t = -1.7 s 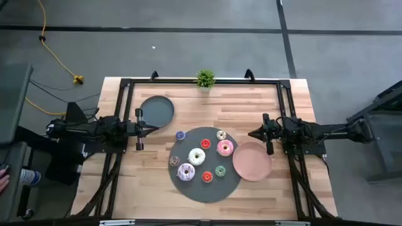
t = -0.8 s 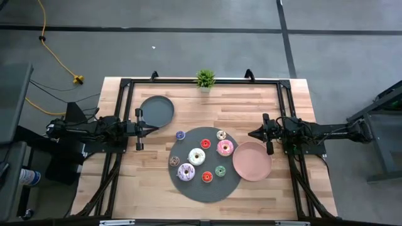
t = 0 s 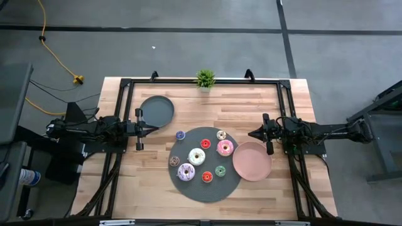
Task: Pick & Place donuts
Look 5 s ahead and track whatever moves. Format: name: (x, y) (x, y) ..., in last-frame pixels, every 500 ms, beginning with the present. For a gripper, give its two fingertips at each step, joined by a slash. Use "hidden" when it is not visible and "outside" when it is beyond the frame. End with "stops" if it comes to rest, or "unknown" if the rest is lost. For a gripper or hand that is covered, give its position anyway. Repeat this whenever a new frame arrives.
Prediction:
robot's right gripper: (248, 135)/(248, 135) (248, 135)/(248, 135) (248, 135)/(248, 135) (248, 135)/(248, 135) (248, 135)/(248, 135) (248, 135)/(248, 135) (248, 135)/(248, 135) (251, 119)/(251, 119) (245, 112)/(245, 112) (243, 122)/(243, 122) (241, 126)/(241, 126)

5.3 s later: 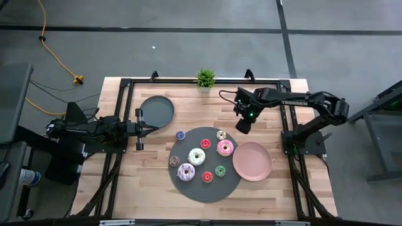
robot's right gripper: (240, 129)/(240, 128) (233, 138)/(236, 134) (231, 144)/(234, 140) (228, 145)/(230, 141) (227, 146)/(230, 142) (228, 148)/(230, 144) (228, 147)/(229, 144) (226, 146)/(228, 144) stops

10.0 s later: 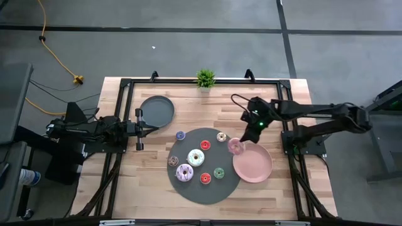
pink frosted donut: (236, 146) (250, 152) (246, 157) stops
robot's right gripper: (240, 142)/(240, 142) (254, 149)/(254, 149) (250, 153)/(250, 153) (247, 151)/(247, 151) (246, 149)/(246, 149) (244, 148)/(245, 147) (242, 147)/(244, 146) (240, 144)/(241, 142) (239, 140)/(238, 135) (231, 135)/(231, 130) (216, 140)/(217, 136)

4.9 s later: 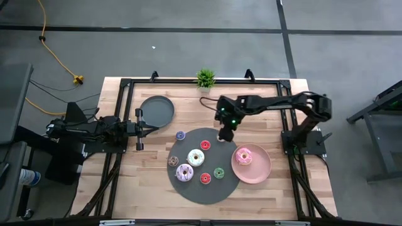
pale blue sprinkled donut: (196, 158) (196, 158) (196, 158) (196, 158) (196, 158) (196, 160) (196, 161) (195, 161) (196, 155) (204, 147) (220, 140)
robot's right gripper: (219, 139)/(220, 135) (207, 141)/(207, 136) (198, 145)/(196, 141) (196, 149)/(196, 145) (197, 153)/(196, 149) (197, 156)/(196, 152) (197, 156)/(197, 154) (196, 155)/(196, 155) (196, 150)/(196, 150) (205, 140)/(205, 140) (222, 131)/(221, 131)

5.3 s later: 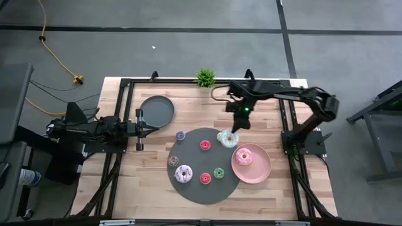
pale blue sprinkled donut: (229, 139) (249, 145) (256, 150) (262, 154) stops
robot's right gripper: (232, 132)/(232, 132) (252, 140)/(252, 140) (261, 147)/(261, 146) (265, 150)/(266, 150) (266, 152)/(266, 151) (263, 152)/(263, 151) (261, 151)/(263, 149) (260, 146)/(263, 144) (252, 134)/(255, 130) (237, 136)/(235, 130) (225, 153)/(221, 147)

